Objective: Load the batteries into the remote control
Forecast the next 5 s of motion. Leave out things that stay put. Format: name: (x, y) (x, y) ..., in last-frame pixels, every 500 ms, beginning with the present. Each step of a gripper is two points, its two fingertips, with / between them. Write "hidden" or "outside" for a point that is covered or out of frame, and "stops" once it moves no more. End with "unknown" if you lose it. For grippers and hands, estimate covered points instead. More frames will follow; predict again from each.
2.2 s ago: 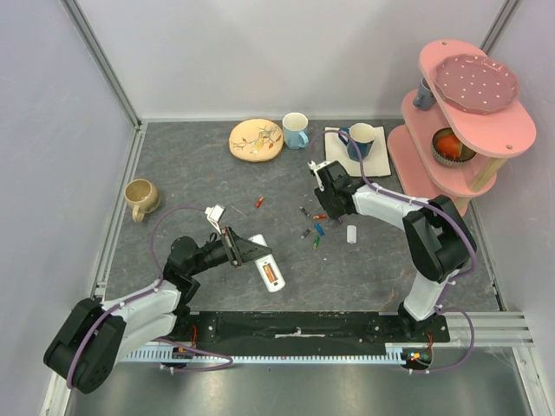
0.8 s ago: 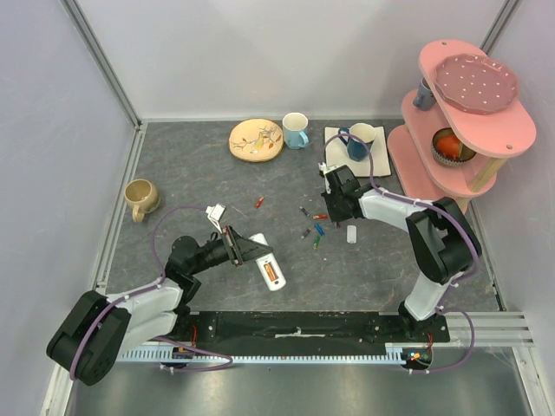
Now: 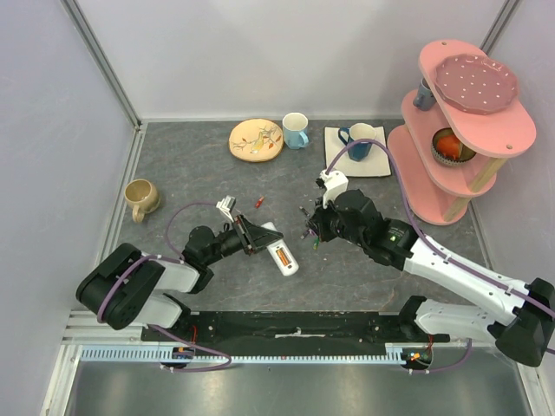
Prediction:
blue and purple battery: (312, 232) (293, 243) (290, 245) (287, 247) (287, 251) (287, 252) stops
robot's right gripper: (308, 222)/(308, 222) (289, 238)/(289, 238) (286, 238)/(286, 238) (283, 241)/(283, 241) (283, 245)/(283, 245) (284, 247)/(284, 247) (284, 249)/(285, 248) (284, 249)/(287, 246) (285, 246)/(292, 241) (279, 241)/(294, 232) (281, 237)/(298, 234)

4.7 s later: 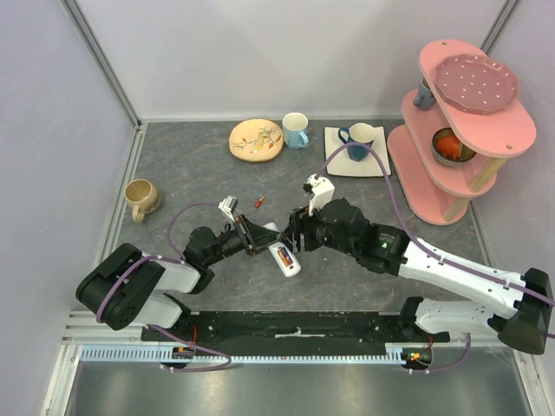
robot's left gripper: (284, 236)/(284, 234) (284, 237)/(284, 235) (285, 235)/(285, 234) (285, 236)/(285, 234) (285, 235)/(286, 233) (286, 235)/(286, 233) (286, 234)/(287, 232) (288, 230)/(288, 229) (289, 230)/(289, 228) (289, 230)/(289, 228) (288, 225)/(288, 224)
robot's right gripper: (279, 236)/(296, 228) (281, 246)/(297, 243) (282, 248)/(295, 248) (282, 245)/(295, 247) (282, 244)/(294, 246) (282, 245)/(293, 248) (282, 246)/(292, 249) (283, 246)/(292, 249) stops

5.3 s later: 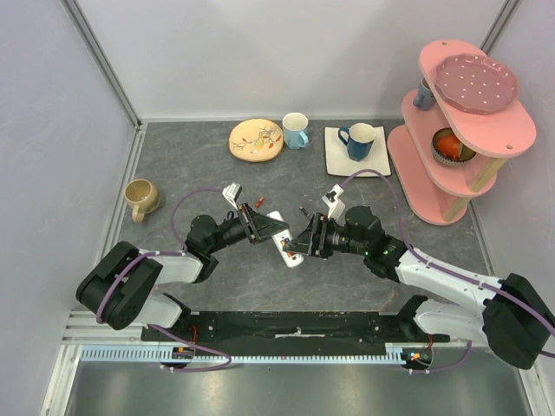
robot's right gripper: (284, 249)/(294, 250) (283, 250)/(292, 251) (282, 253)/(289, 253) (279, 249)/(288, 248) (279, 238)/(289, 238) (285, 233)/(293, 236) (286, 236)/(293, 238) (288, 236)/(294, 238) (289, 239)/(295, 240) stops

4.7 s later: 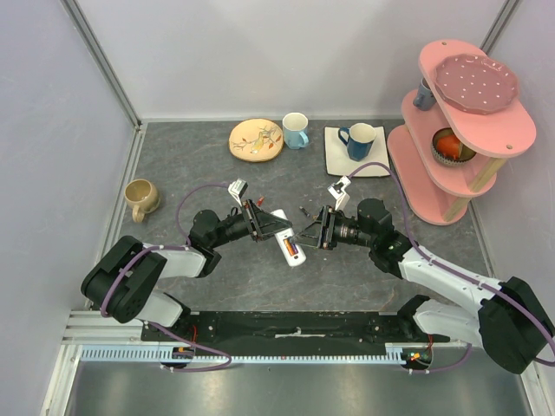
white remote control: (289, 237) (289, 235) (289, 234) (288, 232) (288, 233) (288, 234) (288, 237) (282, 246) (277, 255) stops
blue and purple battery: (293, 246) (294, 243) (294, 242) (293, 241) (293, 243) (293, 243) (293, 246) (287, 255) (283, 264) stops
robot's left gripper: (291, 224)/(291, 222) (292, 221)/(292, 219) (292, 219)/(292, 218) (291, 219)/(291, 218) (292, 220)/(291, 219) (292, 221)/(292, 220) (293, 222)/(292, 221) (286, 233)/(286, 233) (282, 242)/(282, 241) stops
robot's right gripper: (291, 240)/(296, 240) (292, 239)/(295, 239) (290, 237)/(298, 238) (291, 235)/(299, 236) (290, 239)/(297, 239) (289, 240)/(296, 240) (306, 202)/(316, 201) (350, 226)/(367, 227) (347, 235)/(365, 234) (345, 240)/(362, 238) (346, 237)/(360, 235)

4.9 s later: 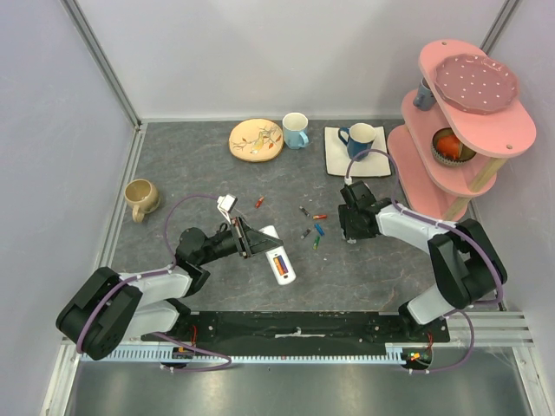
white remote control: (277, 255) (277, 255) (277, 255) (280, 250) (286, 240) (290, 238) (288, 236) (288, 239) stops
blue and purple battery: (283, 264) (283, 264) (283, 264) (285, 260) (292, 248) (296, 246) (295, 244) (294, 246) (295, 248) stops
white battery cover: (351, 234) (351, 235) (351, 236) (346, 230) (334, 217) (320, 236) (304, 246) (302, 245) (300, 246) stops
robot's left gripper: (282, 242)/(282, 241) (282, 242)/(282, 241) (282, 242)/(282, 241) (283, 240)/(283, 240) (289, 226)/(290, 225) (293, 225)/(294, 224) (290, 221)/(290, 220) (289, 225)/(290, 224) stops
robot's right gripper: (346, 237)/(360, 236) (345, 235)/(358, 234) (347, 234)/(355, 233) (349, 233)/(356, 232) (330, 218)/(336, 216) (318, 238)/(324, 234) (300, 247)/(306, 243) (297, 245)/(303, 241) (295, 246)/(301, 241) (292, 247)/(298, 242) (291, 250)/(297, 245)

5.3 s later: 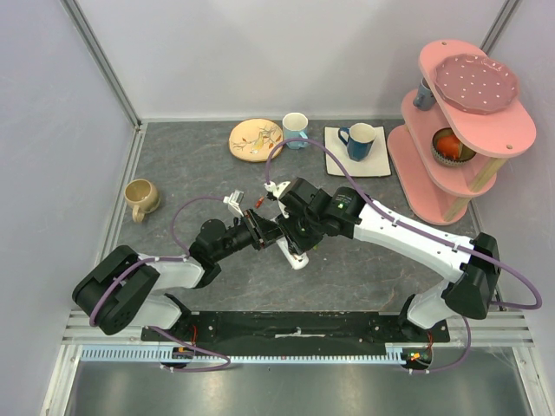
robot's right gripper: (292, 251)/(298, 246) (292, 250)/(298, 245) (293, 250)/(299, 246) (293, 251)/(299, 246) (293, 251)/(299, 247) (293, 252)/(299, 248) (294, 252)/(300, 248) (296, 253)/(302, 249) (297, 254)/(303, 249) (294, 254)/(305, 245) (293, 253)/(309, 241)

